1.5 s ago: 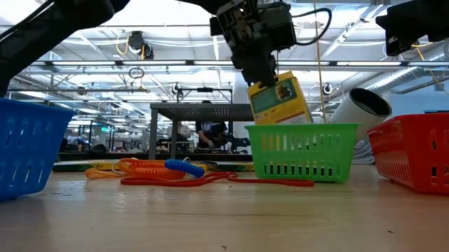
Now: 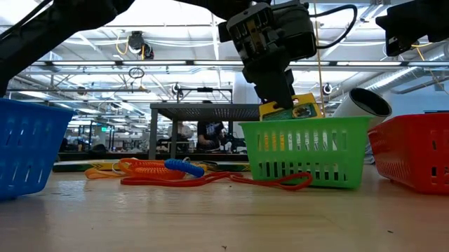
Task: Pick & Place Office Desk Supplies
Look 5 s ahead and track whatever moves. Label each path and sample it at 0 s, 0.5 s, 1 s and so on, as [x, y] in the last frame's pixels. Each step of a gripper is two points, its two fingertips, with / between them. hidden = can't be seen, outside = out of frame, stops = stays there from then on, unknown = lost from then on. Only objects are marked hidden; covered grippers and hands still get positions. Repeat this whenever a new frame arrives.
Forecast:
blue coil keychain: [184, 167] [184, 167] [184, 167] [184, 167] [184, 167] [184, 167] [184, 167] [184, 167] [186, 165] [190, 159] [196, 152]
orange coil keychain: [159, 173] [159, 173] [159, 173] [159, 173] [159, 173] [159, 173] [159, 173] [159, 173] [161, 173] [165, 173] [168, 173]
robot's left gripper: [288, 106]/[287, 105] [302, 114]/[298, 102] [295, 101]/[296, 90] [232, 68]/[236, 54] [200, 114]/[216, 105] [186, 141]/[208, 131] [165, 146]/[186, 139] [161, 161]/[183, 157] [167, 177]/[190, 174] [194, 172]/[200, 170] [201, 169]/[204, 168]

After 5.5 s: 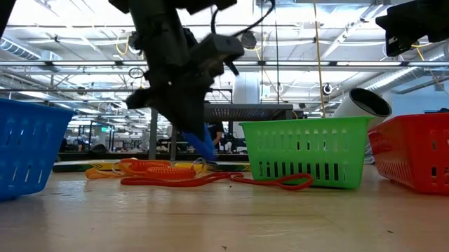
blue coil keychain: [199, 142] [152, 44] [13, 56] hidden hidden hidden hidden hidden hidden hidden hidden
robot's left gripper: [203, 144]/[205, 144] [155, 51]/[156, 49] outside outside outside [35, 75]/[31, 37] [168, 66]/[167, 54] [216, 117]/[218, 114] [198, 137]/[208, 135] [202, 151]/[217, 151] [195, 154]/[210, 155]

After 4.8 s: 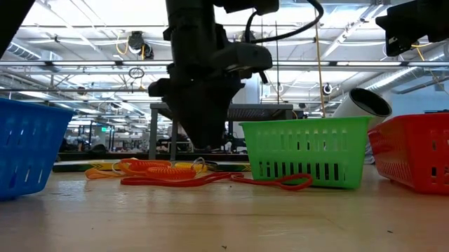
orange coil keychain: [171, 173] [171, 173] [171, 173] [170, 171] [198, 155] [193, 103] [153, 34] [99, 52] [32, 18] hidden hidden
robot's left gripper: [200, 150]/[215, 150] [189, 160]/[203, 162] [196, 169]/[211, 170] [202, 168]/[204, 168] [216, 155]/[217, 155] [238, 61]/[238, 61] [171, 1]/[171, 1] [118, 42]/[118, 42] outside outside outside

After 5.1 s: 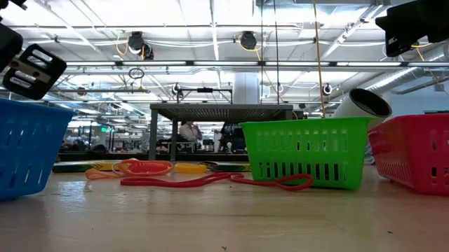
robot's left gripper: outside [30, 66]/outside [102, 79]/[85, 63] [142, 122]/[140, 116] [168, 159]/[173, 157] [167, 160]/[171, 160] [165, 161]/[168, 160] [165, 160]/[169, 160] [164, 162]/[167, 163] [167, 165]/[170, 166] [166, 165]/[168, 166]

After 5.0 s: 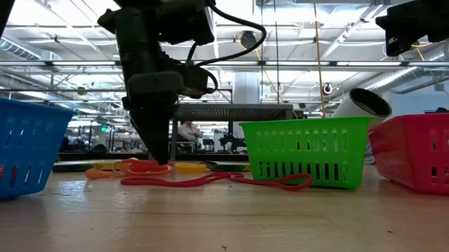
orange rubber band: [147, 167] [148, 161] [154, 135] [230, 69] [322, 53] [397, 83] [428, 109] hidden hidden hidden hidden
robot's left gripper: [166, 165]/[168, 166] [168, 163]/[168, 163] [168, 124]/[168, 124] [231, 37]/[231, 37] outside [443, 44]/[443, 44] [429, 89]/[432, 89] [432, 88]/[448, 85] [384, 95]/[401, 87] [246, 73]/[238, 62] [161, 93]/[139, 79]

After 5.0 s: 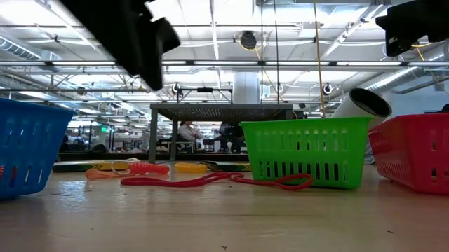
red rubber band: [177, 180] [177, 180] [177, 180] [177, 180] [177, 180] [177, 180] [179, 153] [182, 127] [213, 76] [324, 31] [438, 55]
robot's left gripper: [161, 93]/[139, 79] [158, 137]/[137, 133] [178, 150]/[164, 149] [175, 183]/[167, 188] [168, 198]/[161, 207] [159, 206]/[154, 210] [163, 195]/[163, 195] [172, 137]/[172, 137] [225, 59]/[225, 59] [331, 9]/[332, 9] outside

